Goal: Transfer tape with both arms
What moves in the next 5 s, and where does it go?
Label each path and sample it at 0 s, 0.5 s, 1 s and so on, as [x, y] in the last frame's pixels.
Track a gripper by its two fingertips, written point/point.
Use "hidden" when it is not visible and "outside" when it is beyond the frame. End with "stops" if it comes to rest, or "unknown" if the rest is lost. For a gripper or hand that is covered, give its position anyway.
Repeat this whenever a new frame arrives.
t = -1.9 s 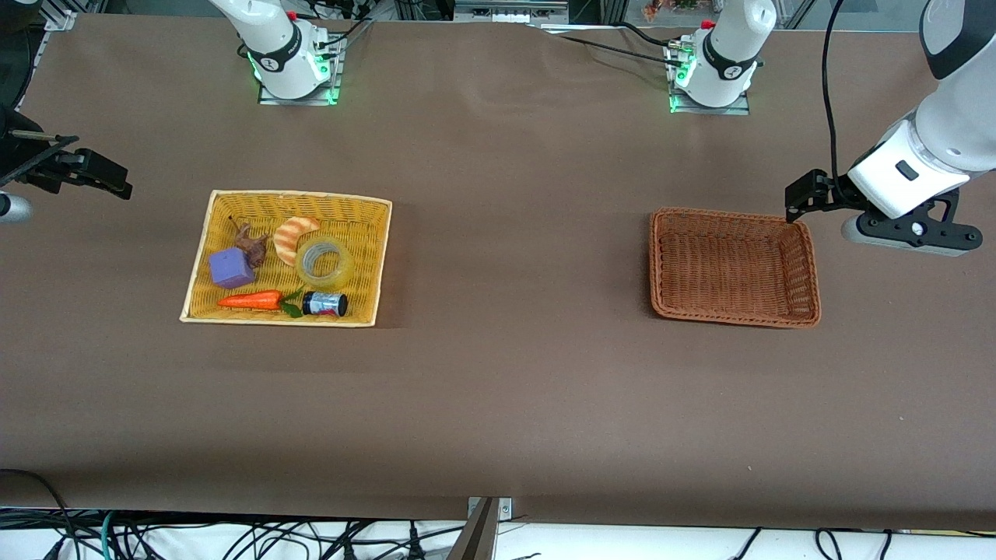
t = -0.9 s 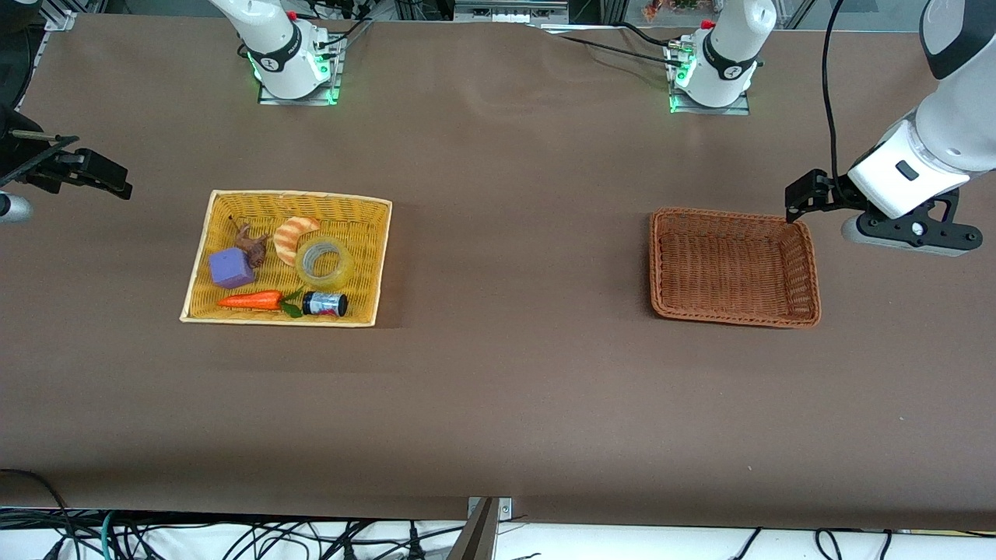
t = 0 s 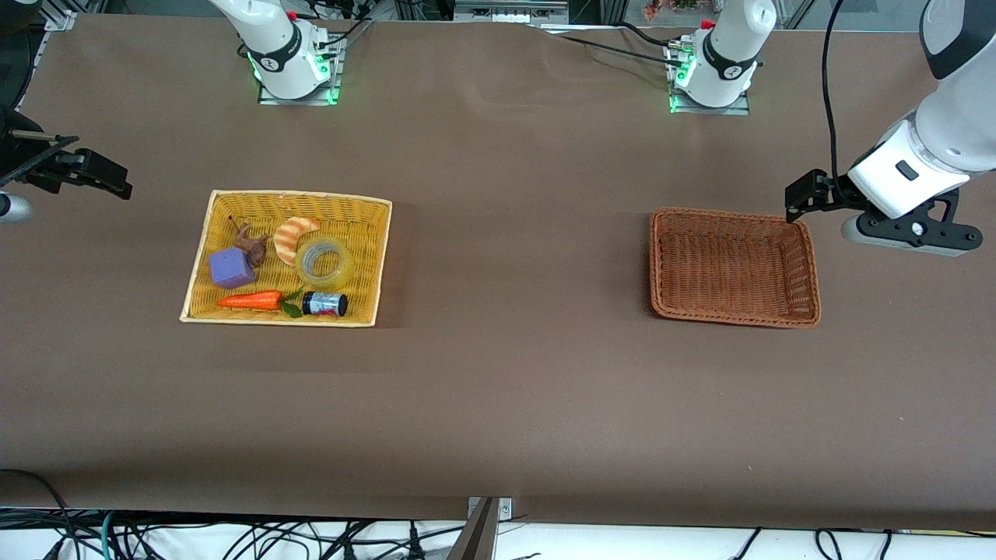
robot's right gripper: [62, 188]/[126, 193] [62, 188]/[126, 193] [66, 190]/[130, 196] [122, 221]/[180, 223] [245, 255]/[294, 259] [294, 260]/[337, 264] [310, 258]/[350, 262] [317, 254]/[357, 258] [323, 254]/[361, 258] [340, 257]/[350, 258] [343, 255]/[352, 256]

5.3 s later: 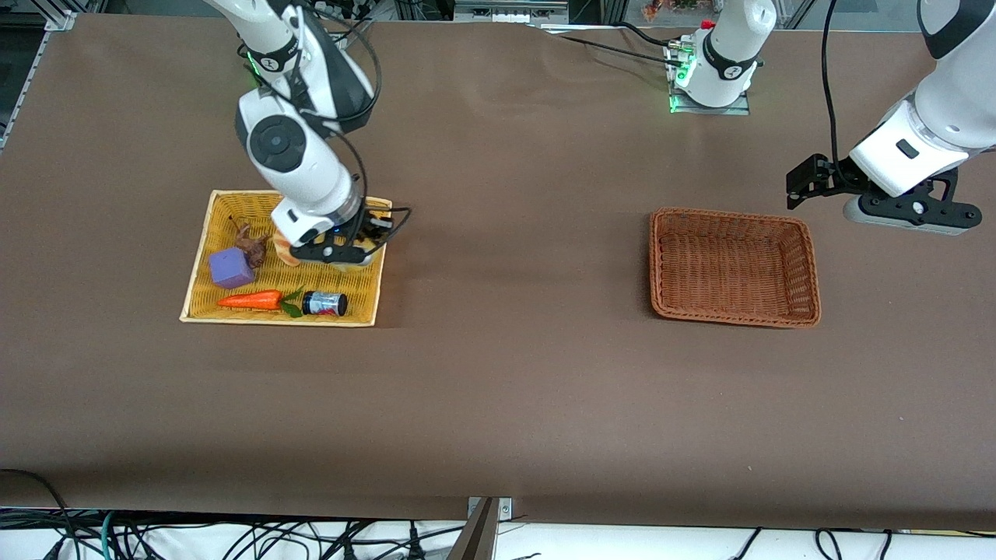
yellowish tape roll: [349, 246] [405, 243] [462, 240] [496, 238] stops
robot's left gripper: [791, 203]/[852, 212] [792, 203]/[852, 212] [786, 210]/[845, 219] [750, 242]/[802, 247] [671, 243]/[719, 243] [618, 249]/[661, 248] [568, 236]/[609, 233] [511, 220]/[550, 219] [491, 219]/[527, 217] [503, 234]/[526, 232] [508, 235]/[517, 234]
robot's right gripper: [369, 241]/[379, 242] [463, 229]/[473, 231] [505, 234]/[514, 236] [510, 238]/[518, 241] [506, 239]/[530, 246] [443, 240]/[488, 247] [307, 249]/[362, 250] [162, 224]/[224, 227] [108, 216]/[170, 220] [99, 218]/[156, 222] [37, 211]/[95, 218]

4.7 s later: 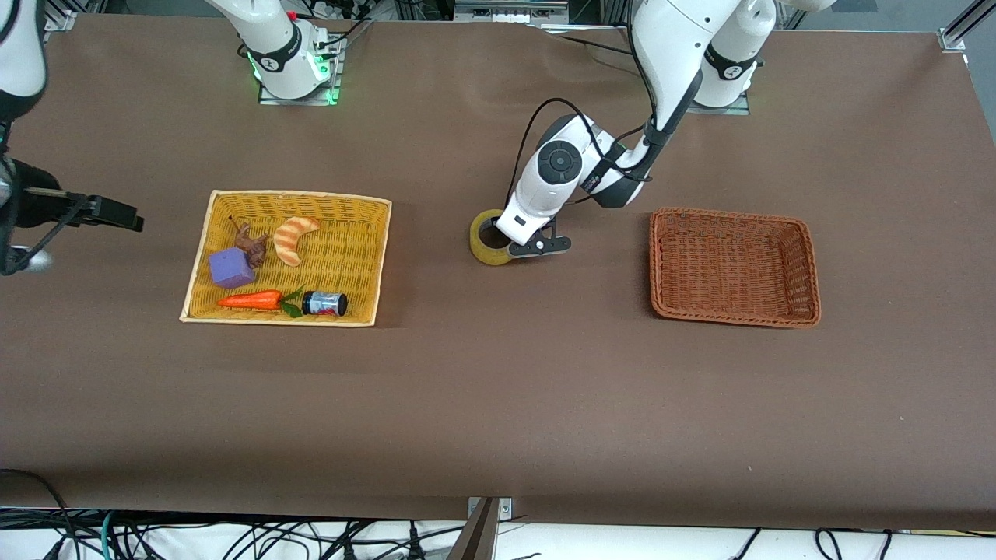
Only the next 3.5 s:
yellowish tape roll: [495, 238] [503, 240] [618, 240] [691, 250] [703, 265] stops
robot's left gripper: [508, 234]/[519, 233] [520, 237]/[530, 236] [643, 245]/[653, 247] [727, 253]/[737, 256] [717, 272]/[726, 275] [719, 277]/[754, 289] [762, 247]/[814, 264] [807, 202]/[868, 216]
robot's right gripper: [81, 221]/[137, 226] [40, 196]/[99, 201] [57, 187]/[116, 190] [69, 196]/[128, 198] stops

